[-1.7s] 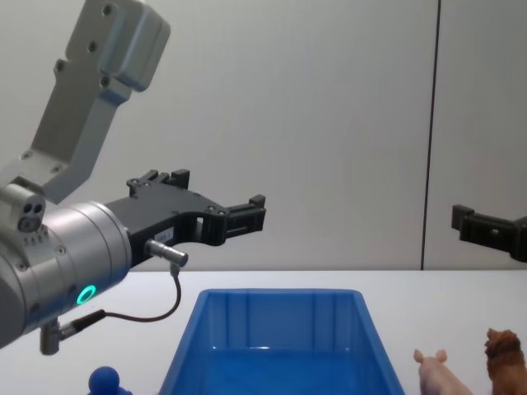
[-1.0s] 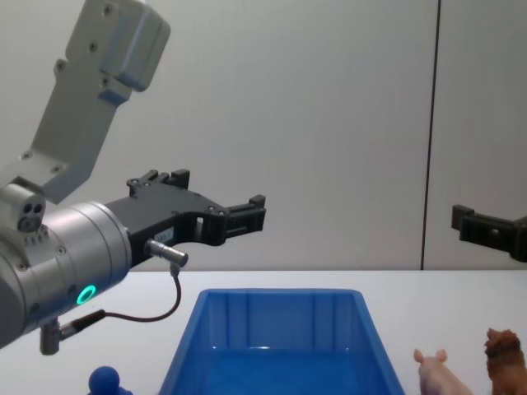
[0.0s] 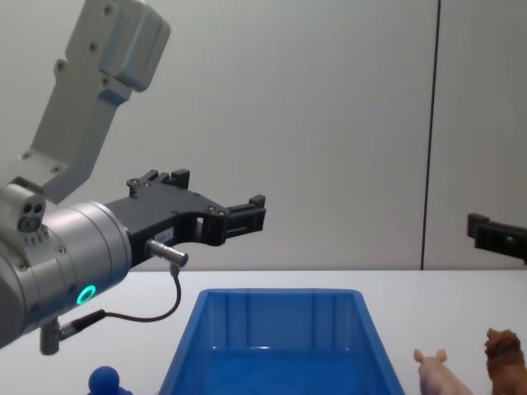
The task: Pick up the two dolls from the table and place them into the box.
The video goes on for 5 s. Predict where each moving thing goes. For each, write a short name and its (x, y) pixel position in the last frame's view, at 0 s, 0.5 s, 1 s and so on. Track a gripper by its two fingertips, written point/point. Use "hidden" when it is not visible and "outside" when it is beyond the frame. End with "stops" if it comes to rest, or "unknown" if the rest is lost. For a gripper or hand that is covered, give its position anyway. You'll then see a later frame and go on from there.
brown toy lion: (511, 378) (511, 378) (511, 378) (511, 378) (507, 359) (500, 328) (493, 297) (419, 254) (331, 306) (308, 368) (321, 379)
right gripper: (474, 224)/(525, 208) (487, 272)/(525, 255) (491, 327)/(525, 307) (489, 373)/(525, 351) (489, 371)/(524, 351) (488, 341)/(519, 325) (487, 311)/(514, 300) (416, 266)/(447, 256) (349, 254)/(386, 244) (323, 257)/(382, 245) (370, 259)/(444, 244)

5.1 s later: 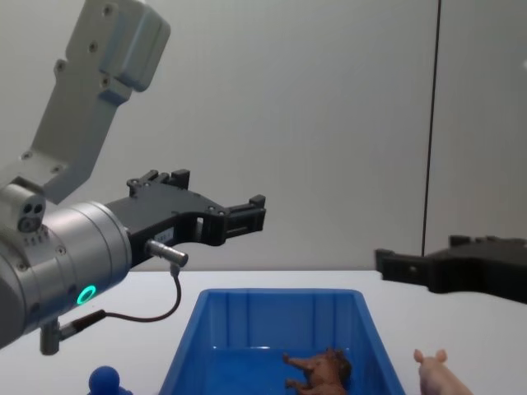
pink toy pig: (443, 383) (443, 383) (443, 383) (443, 383) (446, 383) (447, 341) (395, 336) (331, 341) (266, 346) (253, 346) (253, 346)
left gripper: (182, 178)/(259, 204) (182, 178)/(259, 204) (182, 178)/(259, 204) (182, 178)/(259, 204) (182, 178)/(259, 204) (182, 178)/(259, 204) (182, 178)/(259, 204) (182, 178)/(259, 204) (182, 178)/(259, 204) (182, 178)/(259, 204) (155, 202)/(231, 227)
right gripper: (382, 259)/(458, 244) (427, 312)/(507, 293) (417, 368)/(495, 344) (413, 393)/(474, 378) (436, 393)/(469, 391) (434, 359)/(469, 348) (408, 335)/(451, 320) (376, 313)/(430, 297) (343, 292)/(408, 274) (395, 281)/(468, 265) (425, 278)/(501, 262)

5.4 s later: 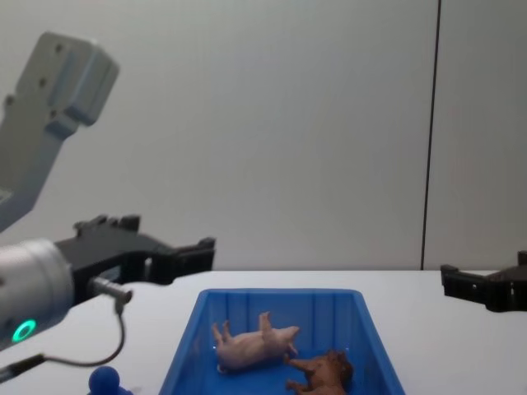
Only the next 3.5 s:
blue rounded toy figure: (108, 393) (108, 393) (108, 393) (105, 392) (100, 391) (108, 339) (159, 275) (267, 369)
left gripper: (132, 223)/(208, 247) (83, 283)/(159, 302) (68, 330)/(139, 348) (74, 357)/(128, 371) (84, 374)/(116, 382) (92, 321)/(122, 327) (142, 256)/(171, 263) (194, 221)/(245, 239)

